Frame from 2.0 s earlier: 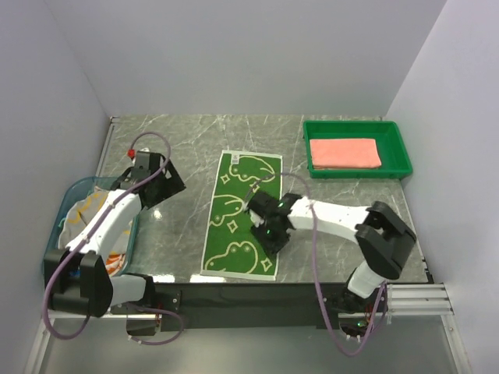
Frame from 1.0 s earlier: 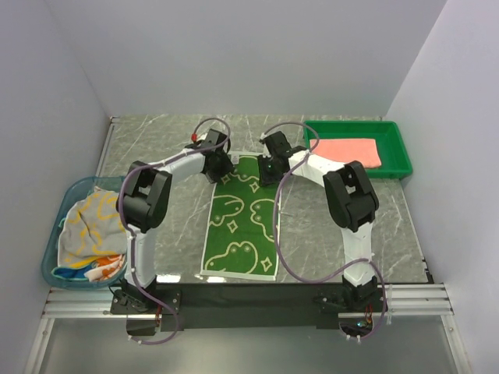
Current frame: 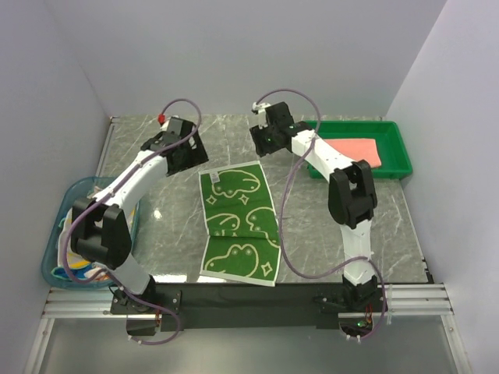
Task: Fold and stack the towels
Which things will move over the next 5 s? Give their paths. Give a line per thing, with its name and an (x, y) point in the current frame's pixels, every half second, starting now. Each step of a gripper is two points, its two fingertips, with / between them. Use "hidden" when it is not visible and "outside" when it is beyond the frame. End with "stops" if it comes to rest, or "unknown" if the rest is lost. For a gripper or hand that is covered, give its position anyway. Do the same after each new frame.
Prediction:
green and yellow patterned towel: (240, 223) (240, 223) (240, 223) (240, 223) (240, 223) (240, 224) (240, 224) (240, 222) (237, 191) stops
robot's left gripper: (179, 170)/(204, 161) (174, 176)/(199, 169) (174, 176)/(199, 169) (177, 179)/(201, 172) (191, 172)/(208, 166) (196, 172)/(206, 170) (200, 173)/(202, 172) (202, 170)/(202, 170) (203, 130)/(203, 130) (204, 121)/(204, 121) (203, 139)/(203, 139)
robot's right gripper: (257, 153)/(267, 148) (256, 166)/(263, 162) (252, 164)/(260, 161) (254, 164)/(256, 163) (256, 168)/(256, 168) (256, 168)/(256, 168) (255, 168)/(255, 168) (257, 168)/(257, 168) (264, 129)/(264, 129) (266, 122)/(266, 122) (270, 141)/(270, 141)

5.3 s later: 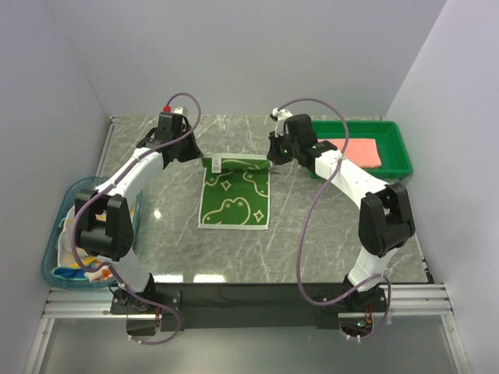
green and yellow patterned towel: (235, 189) (235, 191) (235, 195) (235, 197) (235, 198) (234, 199) (233, 201) (231, 203) stops
robot's left gripper: (201, 154)/(201, 154) (196, 157)/(196, 157) (197, 176)/(197, 176) (197, 196)/(197, 196) (200, 211)/(200, 211) (197, 209)/(197, 209) (193, 206)/(193, 206) (180, 217)/(194, 209) (186, 213)/(197, 207) (192, 225)/(192, 225) (185, 234)/(190, 230)
robot's right gripper: (269, 157)/(269, 157) (267, 163)/(267, 163) (268, 175)/(268, 175) (267, 195)/(267, 195) (267, 213)/(267, 213) (265, 213)/(265, 213) (261, 211)/(261, 211) (258, 230)/(263, 229) (252, 230)/(255, 229) (250, 239)/(252, 239) (252, 238)/(253, 237)

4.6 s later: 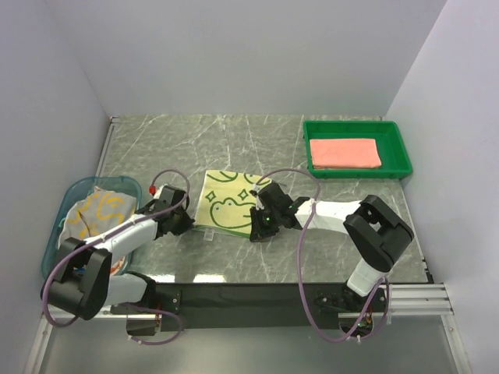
robot's left gripper: (192, 226)/(192, 226) (182, 234)/(192, 226) (185, 228)/(193, 221) (192, 224)/(199, 219) (199, 223)/(201, 221) (200, 231)/(201, 230) (191, 228)/(205, 217) (198, 190)/(209, 176) (198, 190)/(205, 176) (197, 189)/(206, 173) (193, 187)/(203, 173)
robot's right gripper: (251, 239)/(252, 239) (245, 230)/(247, 229) (208, 224)/(210, 224) (202, 234)/(203, 234) (218, 220)/(219, 219) (251, 224)/(252, 224) (248, 207)/(253, 209) (225, 169)/(232, 172) (237, 171)/(242, 177) (250, 165)/(255, 171) (250, 184)/(256, 184)

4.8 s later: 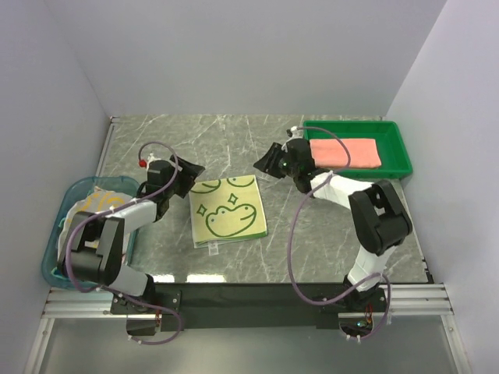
green and yellow patterned towel: (228, 211) (228, 211) (230, 214) (233, 217) (234, 219) (234, 219) (234, 219) (235, 217) stops
robot's left gripper: (194, 182)/(203, 168) (179, 190)/(195, 175) (170, 202)/(191, 189) (170, 185)/(194, 177) (173, 201)/(197, 195) (173, 201)/(197, 195) (175, 204)/(198, 198) (185, 193)/(204, 191) (194, 189)/(206, 188) (198, 188)/(207, 188) (198, 187)/(204, 187)
robot's right gripper: (254, 166)/(260, 168) (248, 222)/(254, 220) (256, 244)/(262, 241) (259, 187)/(269, 182) (260, 185)/(266, 180) (261, 189)/(266, 185) (263, 189)/(263, 189) (264, 188)/(264, 188) (263, 184)/(263, 184) stops

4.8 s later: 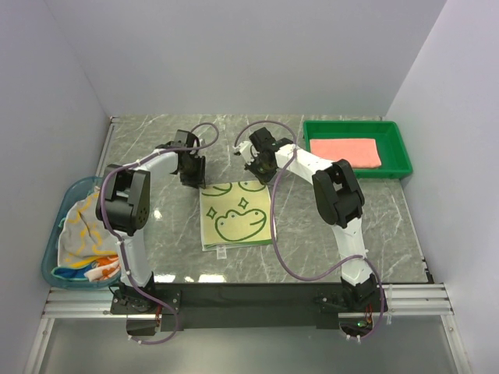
robot's left gripper: (198, 187)/(205, 187) (199, 188)/(204, 188) (202, 188)/(202, 188) (197, 182)/(197, 182) (195, 170)/(195, 170) (199, 185)/(199, 185) (198, 199)/(198, 199) (199, 206)/(199, 206) (199, 212)/(199, 212) (197, 224)/(204, 221) (196, 211)/(208, 205)
robot's right gripper: (262, 183)/(262, 183) (263, 183)/(263, 183) (263, 183)/(263, 183) (261, 169)/(261, 169) (264, 164)/(264, 164) (270, 173)/(270, 173) (271, 192)/(271, 192) (273, 200)/(273, 200) (274, 201)/(274, 201) (276, 216)/(278, 215) (265, 201)/(278, 198)

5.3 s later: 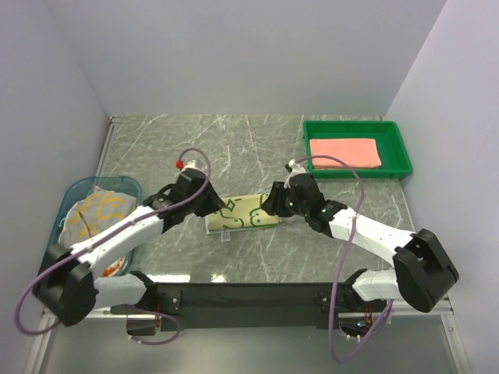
green and yellow patterned towel: (242, 213) (242, 213) (239, 214) (236, 212) (235, 210) (235, 210) (230, 211) (225, 212) stops
robot's left gripper: (220, 206)/(224, 204) (220, 227)/(221, 226) (215, 215)/(227, 209) (211, 206)/(219, 200) (210, 200)/(219, 193) (213, 201)/(218, 197) (201, 220)/(204, 217) (195, 202)/(216, 191) (240, 213)/(261, 217) (250, 217)/(266, 224) (255, 224)/(256, 224)
robot's right gripper: (261, 206)/(270, 206) (264, 219)/(270, 221) (257, 198)/(269, 202) (246, 195)/(255, 199) (256, 186)/(264, 191) (253, 191)/(258, 193) (260, 215)/(264, 217) (269, 192)/(284, 196) (300, 199)/(320, 207) (301, 207)/(321, 216) (295, 205)/(313, 213)

